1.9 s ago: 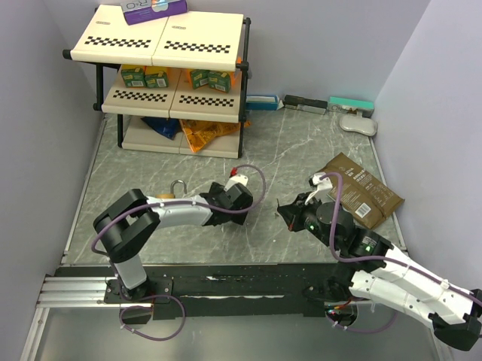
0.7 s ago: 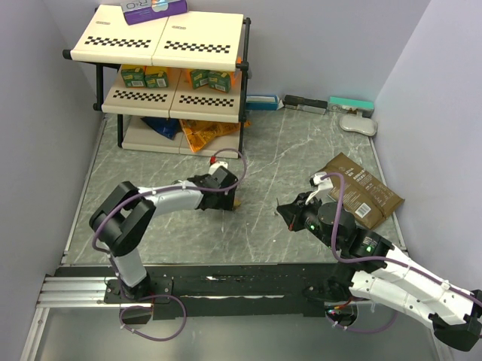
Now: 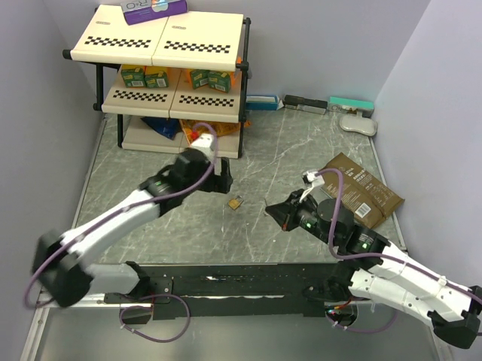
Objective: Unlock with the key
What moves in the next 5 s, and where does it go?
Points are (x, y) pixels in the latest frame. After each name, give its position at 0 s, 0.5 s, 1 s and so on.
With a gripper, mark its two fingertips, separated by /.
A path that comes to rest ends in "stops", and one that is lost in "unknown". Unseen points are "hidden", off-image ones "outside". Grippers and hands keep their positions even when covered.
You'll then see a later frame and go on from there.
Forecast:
small keys on a ring: (266, 208) (252, 208) (251, 209) (252, 209) (254, 207) (255, 206) (254, 214) (247, 236) (240, 252) stops
robot's left gripper: (206, 175)/(231, 180) (222, 188)/(233, 208) (245, 208)/(249, 227) (247, 205)/(249, 220) (257, 218)/(257, 228) (258, 220)/(258, 224) (257, 222)/(257, 222) (243, 243)/(243, 243) (235, 257)/(235, 258) stops
robot's right gripper: (266, 208)/(266, 208) (253, 207)/(253, 207) (251, 208)/(251, 208) (254, 207)/(254, 207) (255, 205)/(255, 205) (255, 202)/(255, 202) (257, 204)/(257, 204) (261, 216)/(267, 212) (246, 241)/(250, 233) (239, 248)/(240, 244) (236, 249)/(237, 246)

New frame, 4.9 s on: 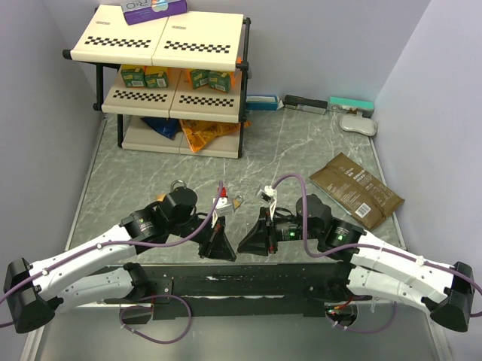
small keys on a ring: (238, 253) (239, 252) (240, 250) (246, 235) (242, 226) (243, 222) (243, 225) (241, 226) (240, 226) (236, 211) (234, 216)
robot's left gripper: (235, 258)/(235, 258) (236, 258)/(236, 258) (236, 249)/(238, 254) (230, 222)/(244, 232) (233, 223)/(247, 211) (235, 226)/(245, 211) (240, 221)/(244, 216) (241, 222)/(242, 221) (240, 220)/(240, 220) (235, 204)/(235, 204) (232, 204)/(232, 204)
robot's right gripper: (237, 249)/(238, 246) (237, 249)/(237, 247) (237, 246)/(237, 246) (247, 226)/(247, 226) (239, 220)/(239, 220) (239, 214)/(239, 214) (238, 221)/(238, 221) (238, 225)/(238, 225) (237, 228)/(238, 227) (237, 239)/(246, 225) (252, 223)/(263, 208)

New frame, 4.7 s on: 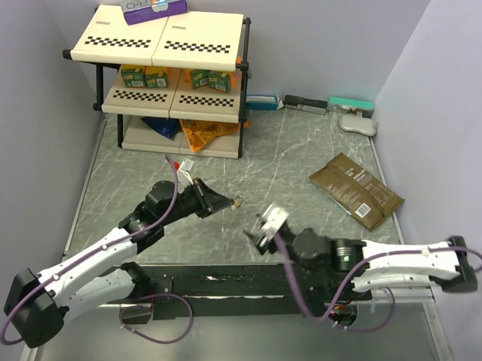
small keys on a ring: (234, 207) (233, 222) (233, 232) (232, 233) (232, 233) (233, 231) (242, 222) (257, 217) (265, 220) stops
robot's left gripper: (233, 201)/(233, 201) (233, 210)/(233, 210) (234, 221)/(234, 221) (234, 222)/(234, 222) (236, 223)/(236, 223) (236, 222)/(236, 222) (232, 204)/(238, 221) (218, 180)/(238, 189) (233, 187)/(251, 201) (227, 196)/(244, 208) (227, 199)/(240, 208)
robot's right gripper: (244, 230)/(256, 215) (247, 227)/(253, 214) (237, 233)/(238, 226) (234, 230)/(235, 225) (233, 229)/(233, 226) (232, 228)/(232, 228) (238, 221)/(238, 221) (262, 211)/(262, 211) (266, 215)/(266, 215) stops

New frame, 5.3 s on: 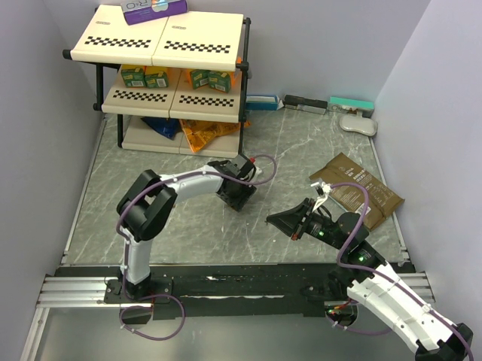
small keys on a ring: (267, 221) (267, 221) (265, 225) (258, 230) (250, 226) (245, 221) (245, 216) (244, 214) (244, 214) (245, 212) (246, 210)
robot's left gripper: (229, 203)/(239, 211) (229, 202)/(237, 208) (232, 201)/(241, 205) (238, 202)/(246, 203) (242, 202)/(250, 202) (243, 200)/(250, 201) stops
robot's right gripper: (267, 217)/(267, 217) (267, 217)/(267, 217) (268, 219)/(268, 219) (257, 227)/(257, 227) (249, 224)/(249, 224) (244, 217)/(244, 217) (245, 213)/(245, 213) (244, 211)/(244, 211) (244, 210)/(244, 210) stops

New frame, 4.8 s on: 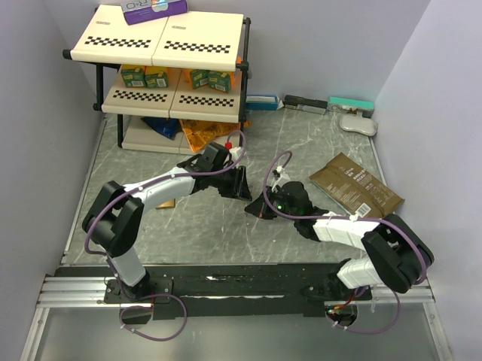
small brass padlock: (249, 194) (250, 193) (253, 189) (256, 187) (257, 186) (259, 184) (258, 185) (257, 188) (257, 190) (257, 191) (264, 188)
small keys on a ring: (246, 211) (247, 209) (250, 203) (254, 200) (257, 198) (260, 196) (259, 198) (259, 203) (258, 206) (258, 207) (264, 204)
robot's left gripper: (244, 198)/(251, 199) (246, 198)/(253, 199) (249, 194)/(256, 195) (252, 192)/(259, 193) (256, 192)/(263, 193) (257, 191)/(264, 192) (258, 191)/(265, 191) (256, 194)/(262, 194) (255, 198)/(262, 200) (256, 199)/(262, 201) (262, 196)/(269, 196)
robot's right gripper: (246, 208)/(246, 208) (248, 207)/(248, 207) (250, 202)/(250, 202) (254, 199)/(254, 199) (259, 196)/(259, 196) (260, 194)/(260, 194) (262, 193)/(262, 193) (260, 196)/(260, 196) (259, 202)/(259, 202) (259, 203)/(259, 203) (263, 201)/(265, 200)

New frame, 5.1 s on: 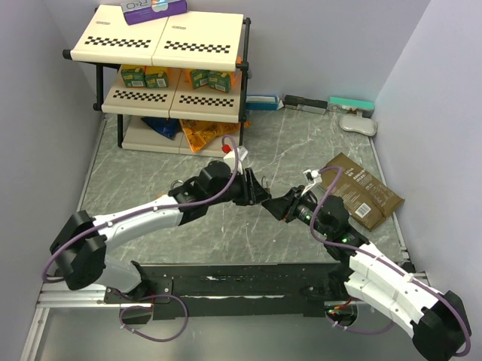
small brass padlock: (266, 187) (257, 187) (242, 225) (236, 238) (236, 240) (235, 239) (234, 235) (232, 219) (229, 211) (225, 212) (215, 225)
small keys on a ring: (265, 203) (256, 200) (236, 239) (227, 253) (228, 254) (228, 253) (228, 248) (229, 232) hidden (222, 227) (211, 239)
robot's left gripper: (263, 195)/(270, 195) (254, 194)/(260, 195) (241, 225)/(241, 233) (233, 243)/(231, 250) (233, 243)/(231, 251) (234, 241)/(231, 249) (234, 239)/(232, 247) (232, 225)/(234, 232) (225, 211)/(232, 216) (220, 210)/(228, 214) (206, 232)/(215, 233)
robot's right gripper: (263, 201)/(267, 200) (265, 205)/(274, 201) (258, 208)/(263, 192) (248, 225)/(248, 207) (238, 237)/(235, 222) (236, 237)/(233, 223) (234, 232)/(234, 226) (234, 220)/(236, 217) (232, 207)/(232, 207) (229, 207)/(239, 201) (245, 210)/(256, 206)

